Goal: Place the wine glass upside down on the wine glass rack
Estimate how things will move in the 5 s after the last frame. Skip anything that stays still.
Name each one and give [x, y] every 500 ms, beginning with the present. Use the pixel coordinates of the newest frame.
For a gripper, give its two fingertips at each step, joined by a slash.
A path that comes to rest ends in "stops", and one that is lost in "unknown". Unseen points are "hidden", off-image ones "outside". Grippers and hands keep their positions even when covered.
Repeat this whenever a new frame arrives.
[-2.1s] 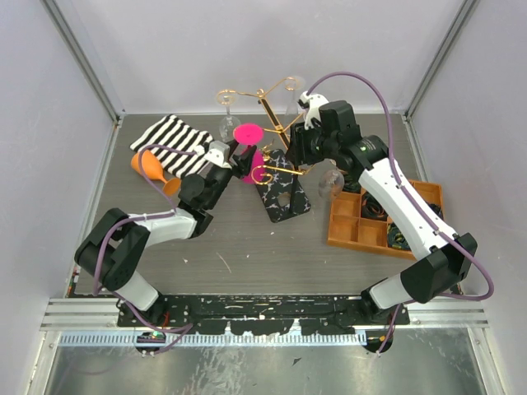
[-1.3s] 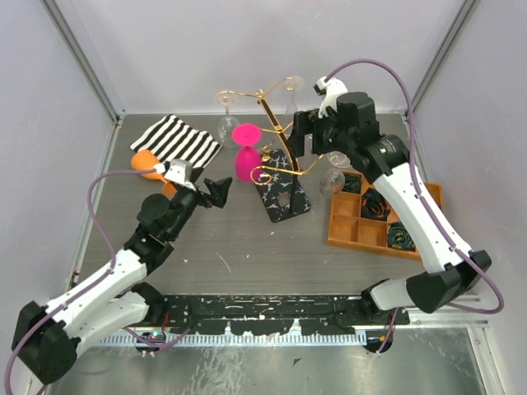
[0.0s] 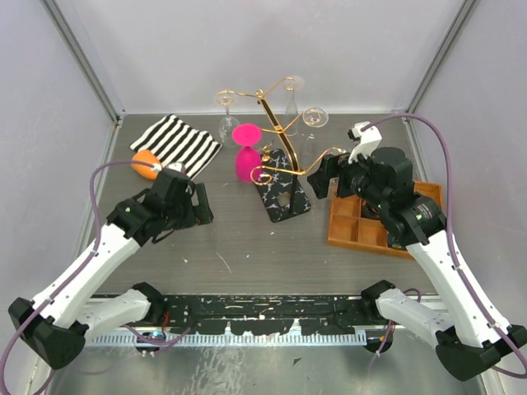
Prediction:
orange wine glass: [153, 170] [153, 170] [153, 170] [153, 170] [153, 170] [153, 170] [148, 165] [142, 156] [176, 171] [206, 183] [202, 178]
robot's left gripper: [182, 220]/[210, 215] [147, 191]/[172, 176] [150, 185]/[168, 167] [155, 183]/[167, 168] [161, 183]/[169, 173] [166, 179]/[166, 178] [161, 177]/[161, 177] [152, 172]/[152, 172] [198, 197]/[198, 197] [201, 207]/[201, 207] [202, 204]/[202, 204]
robot's right gripper: [310, 177]/[339, 170] [308, 183]/[336, 175] [305, 190]/[331, 182] [304, 193]/[330, 186] [303, 193]/[329, 186] [302, 196]/[328, 189] [307, 193]/[335, 186] [316, 192]/[345, 179] [310, 201]/[333, 183] [307, 205]/[327, 187] [265, 225]/[281, 200]

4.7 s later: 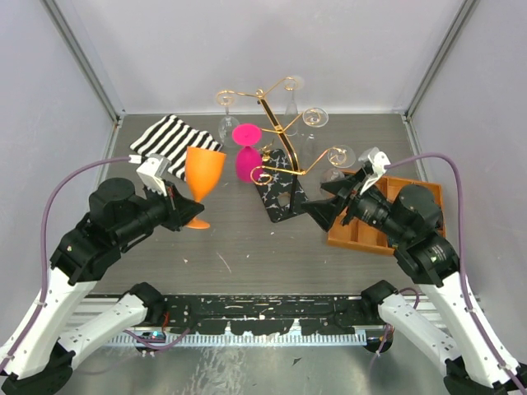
orange wine glass: [203, 181] [202, 175] [202, 172] [206, 174] [209, 177] [210, 180] [212, 183] [221, 190] [230, 199] [234, 200] [230, 186]
robot's left gripper: [201, 205]/[202, 205] [203, 199]/[203, 199] [204, 197]/[205, 197] [207, 199]/[207, 199] [208, 203]/[209, 203] [208, 204]/[208, 205] [191, 203]/[207, 210] [153, 198]/[181, 210] [169, 202]/[194, 230] [183, 188]/[206, 223] [190, 169]/[215, 203]
robot's right gripper: [301, 202]/[320, 184] [238, 240]/[251, 211] [220, 249]/[229, 217] [210, 234]/[216, 215] [204, 228]/[207, 219] [205, 221]/[205, 221] [208, 226]/[208, 225] [224, 244]/[224, 244] [235, 240]/[235, 240] [237, 207]/[237, 207] [235, 189]/[235, 189]

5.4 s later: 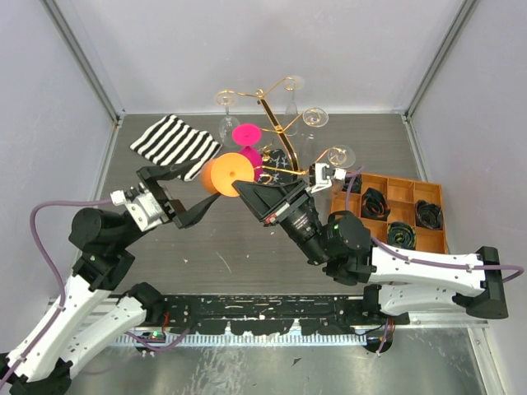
orange wine glass: [226, 176] [221, 178] [219, 179] [219, 179] [209, 178] [192, 196] [182, 215] [200, 219] [220, 210] [234, 210] [244, 211]
robot's left gripper: [202, 161]/[222, 191] [220, 159]/[232, 182] [226, 167]/[231, 177] [227, 171]/[229, 176] [215, 169]/[217, 173] [197, 183]/[200, 185] [184, 193]/[187, 194] [203, 197]/[206, 198] [224, 189]/[226, 190] [241, 191]/[243, 193] [253, 194]/[255, 196]
robot's right gripper: [233, 182]/[233, 182] [227, 184]/[227, 185] [226, 184]/[226, 185] [226, 184]/[226, 184] [240, 183]/[239, 185] [254, 194]/[266, 192] [278, 179]/[297, 173] [294, 154]/[312, 149] [287, 155]/[300, 151] [284, 154]/[291, 152] [283, 153]/[289, 152]

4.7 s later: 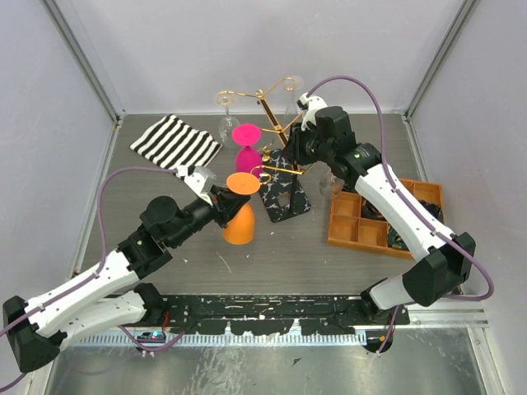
orange wine glass: [240, 210] [246, 212] [250, 208] [260, 204] [264, 196] [265, 187] [260, 179] [253, 170] [248, 176] [249, 184] [256, 184]
robot's left gripper: [246, 192]/[248, 194] [254, 197]/[256, 199] [253, 192]/[255, 194] [265, 190]/[267, 192] [269, 183]/[272, 185] [269, 173]/[272, 175] [264, 163]/[266, 164] [252, 157]/[255, 157] [246, 161]/[249, 161] [253, 168]/[255, 169] [259, 169]/[263, 172]
robot's right gripper: [283, 153]/[290, 152] [283, 152]/[289, 152] [284, 148]/[290, 148] [283, 148]/[289, 148] [283, 147]/[289, 147] stops

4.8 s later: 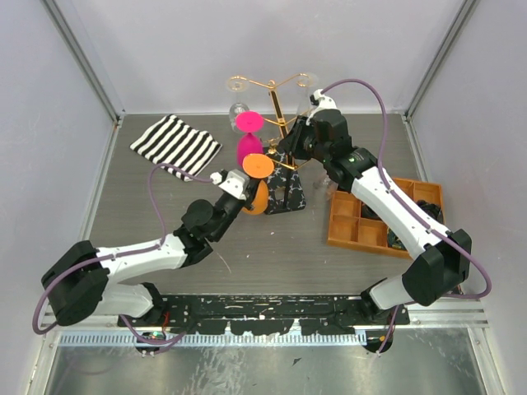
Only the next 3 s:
robot's left gripper: [259, 170]/[262, 172] [253, 167]/[267, 175] [227, 170]/[253, 184] [201, 186]/[229, 197] [172, 195]/[204, 202] [158, 215]/[189, 220] [149, 219]/[181, 222]
robot's right gripper: [282, 143]/[288, 144] [282, 143]/[287, 144] [275, 137]/[286, 139] [273, 134]/[294, 133] [307, 139]/[339, 133] [348, 187]/[381, 183] [352, 202]/[384, 201]

